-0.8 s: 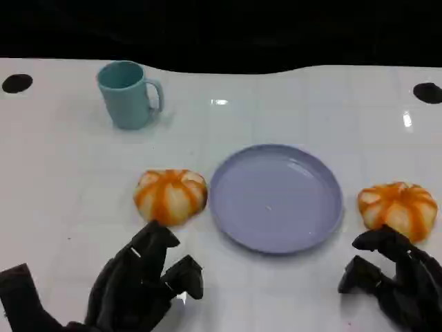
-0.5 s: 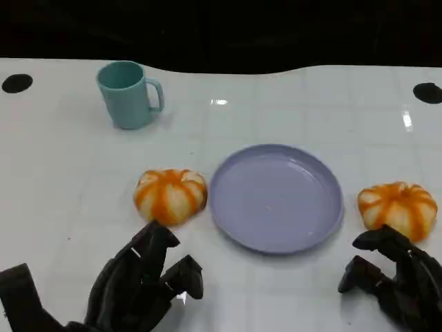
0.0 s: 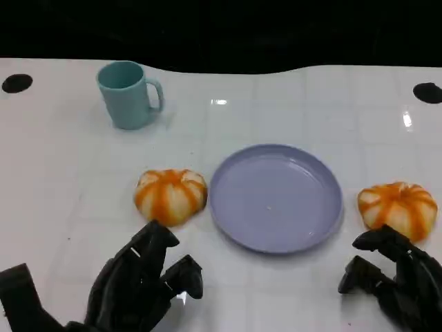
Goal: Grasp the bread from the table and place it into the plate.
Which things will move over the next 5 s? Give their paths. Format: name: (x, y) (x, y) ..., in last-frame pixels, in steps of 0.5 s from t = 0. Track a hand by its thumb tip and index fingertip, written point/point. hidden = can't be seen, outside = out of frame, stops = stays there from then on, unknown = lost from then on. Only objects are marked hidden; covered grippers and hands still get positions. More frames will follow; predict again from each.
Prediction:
orange-striped bread roll: (171, 197) (171, 197) (171, 197) (171, 197) (171, 197) (171, 197) (172, 196) (173, 182) (174, 164) (206, 150) (255, 151)
left robot hand: (198, 297)/(178, 243) (191, 280)/(169, 229) (184, 214)/(189, 210) (182, 230)/(202, 161) (170, 227)/(190, 153) (177, 217)/(195, 159) (183, 213)/(194, 169) (186, 199)/(191, 159) (188, 183)/(188, 145) (219, 173)/(220, 135) (261, 178)/(271, 139)
right robot hand: (340, 290)/(354, 244) (338, 286)/(352, 240) (334, 282)/(348, 237) (333, 281)/(347, 236) (332, 283)/(346, 238) (332, 285)/(345, 240) (332, 287)/(345, 242) (333, 287)/(346, 242) (334, 286)/(348, 241) stops

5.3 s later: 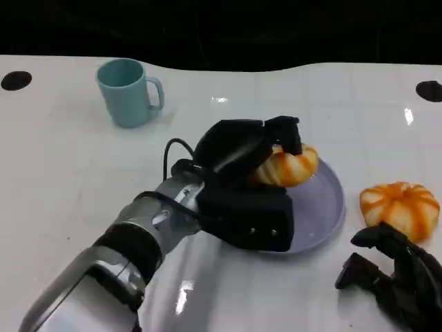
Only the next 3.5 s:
orange-striped bread roll: (281, 163) (286, 181) (289, 201) (291, 214) stops
left robot hand: (282, 191)/(298, 153) (285, 200)/(306, 164) (282, 195)/(308, 150) (273, 188)/(302, 131) (257, 194)/(269, 138) (231, 227)/(216, 181) (197, 294)/(175, 239) (190, 299)/(168, 245)

